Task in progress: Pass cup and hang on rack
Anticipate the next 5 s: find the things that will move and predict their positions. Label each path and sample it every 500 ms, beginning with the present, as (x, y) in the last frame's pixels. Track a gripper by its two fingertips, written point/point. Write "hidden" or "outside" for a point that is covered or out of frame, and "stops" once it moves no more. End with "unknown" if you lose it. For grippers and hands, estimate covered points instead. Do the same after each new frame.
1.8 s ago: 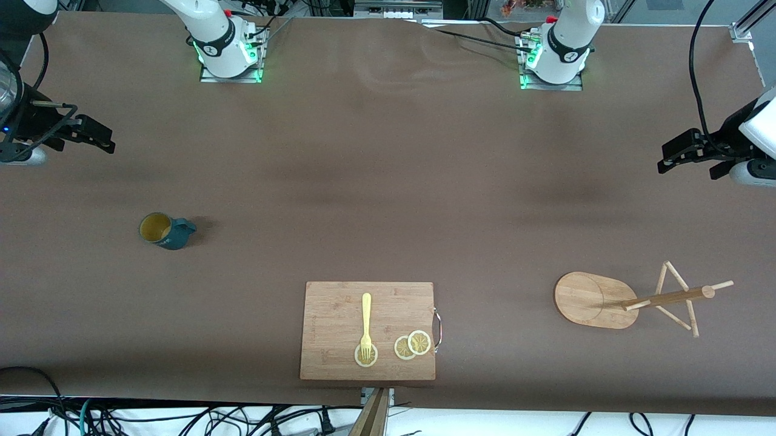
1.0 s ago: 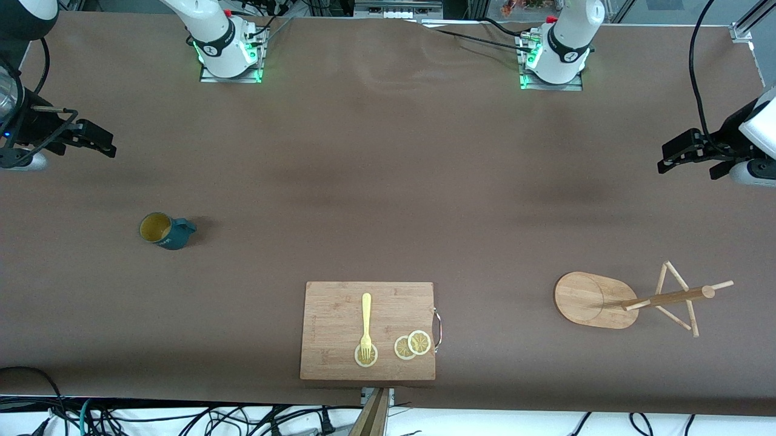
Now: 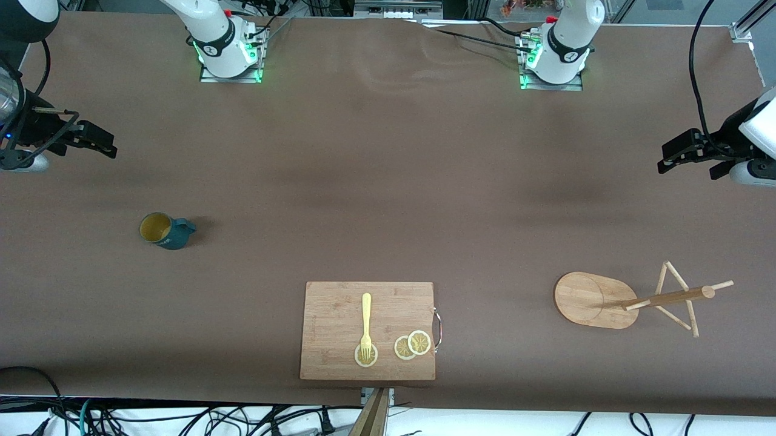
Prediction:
teal cup with yellow interior: (166, 231) (166, 231) (166, 231) (166, 231) (167, 231) (168, 232) (192, 227) (258, 220) (360, 224) (417, 214) (431, 200)
robot's right gripper: (66, 151)/(112, 154) (76, 164)/(119, 168) (66, 199)/(107, 202) (104, 232)/(139, 233) (124, 225)/(151, 226) (142, 226)/(144, 226) (150, 223)/(152, 223) (235, 209)/(236, 209) (351, 222)/(353, 223) (410, 195)/(411, 196) (418, 186)/(419, 187)

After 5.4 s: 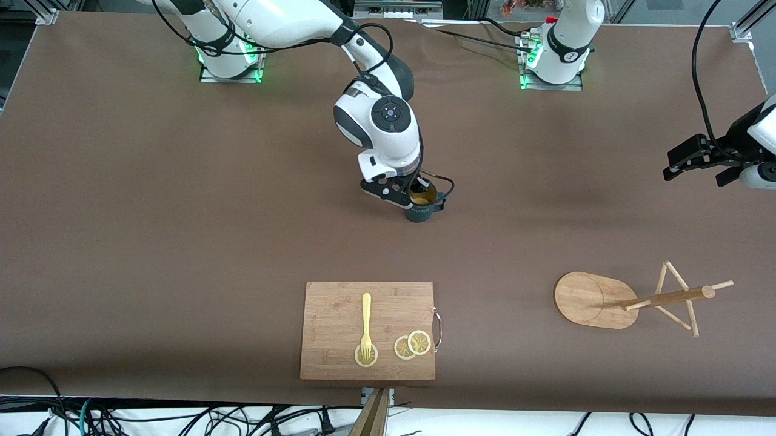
robot's left gripper: (667, 175)/(716, 180) (667, 176)/(716, 181) (667, 176)/(716, 181) (666, 176)/(715, 181) (668, 180)/(715, 184) (628, 171)/(670, 175) (562, 169)/(601, 179) (524, 166)/(559, 180) (498, 166)/(527, 187) (479, 175)/(497, 203) (476, 184)/(487, 214)
robot's right gripper: (406, 191)/(408, 191) (403, 187)/(409, 189) (383, 182)/(410, 194) (305, 178)/(343, 190) (184, 183)/(230, 190) (97, 187)/(143, 186) (98, 189)/(142, 187) (97, 177)/(140, 172) (89, 157)/(132, 158) (76, 164)/(119, 167) (63, 155)/(108, 159)

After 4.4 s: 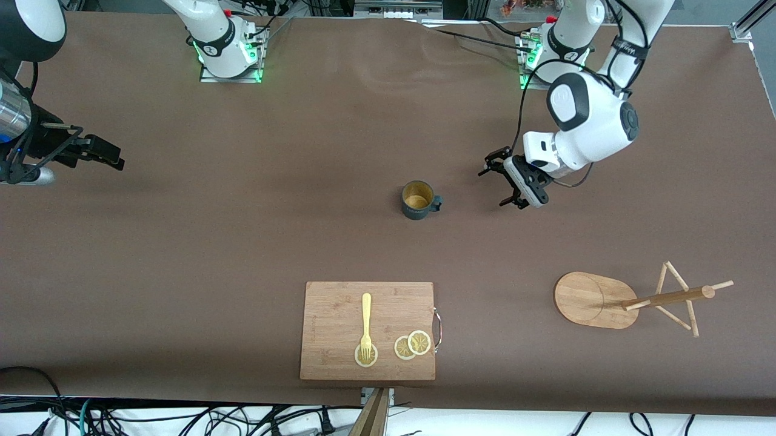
teal cup with yellow interior: (420, 200) (420, 200) (420, 200) (420, 200) (419, 200) (440, 200) (475, 200) (510, 200) (552, 188) (602, 184) (622, 195)
robot's left gripper: (480, 174)/(500, 201) (476, 183)/(488, 213) (457, 187)/(464, 217) (435, 188)/(441, 218) (431, 195)/(434, 212) (433, 204)/(435, 211) (475, 211)/(478, 219) (523, 194)/(527, 201) (568, 177)/(570, 184) (613, 171)/(613, 176) (636, 181)/(634, 184)

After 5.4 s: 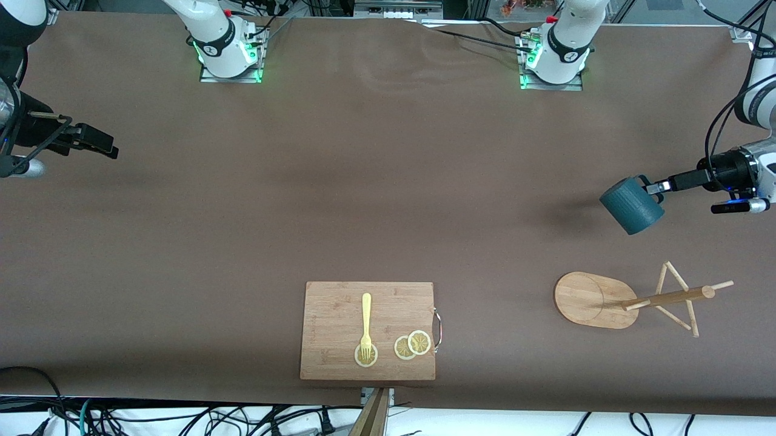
teal cup with yellow interior: (633, 205) (642, 218) (650, 229) (654, 236) (657, 239) (661, 248) (662, 255) (663, 262) stops
robot's left gripper: (646, 190)/(642, 191) (656, 203)/(651, 202) (664, 214)/(659, 212) (670, 221)/(664, 219) (672, 224)/(666, 221) (678, 234)/(671, 231) (682, 240)/(675, 237) (695, 243)/(679, 237) (727, 232)/(697, 224) (752, 171)/(740, 175) (695, 112)/(721, 121)

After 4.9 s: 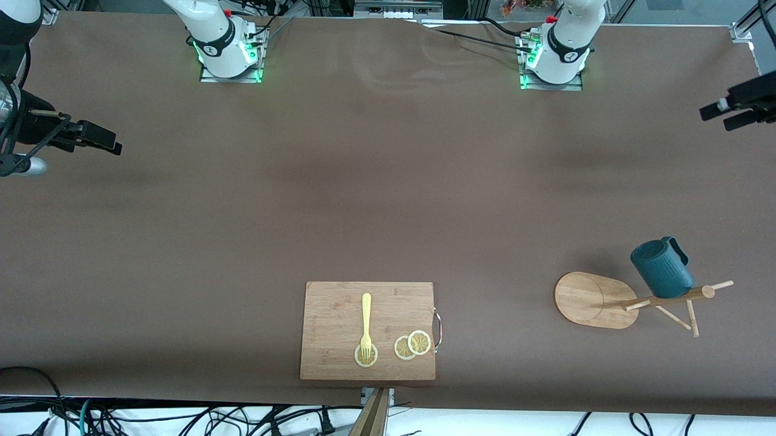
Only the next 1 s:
robot's left gripper: (701, 115)/(724, 124) (655, 114)/(702, 111) (684, 150)/(728, 138)

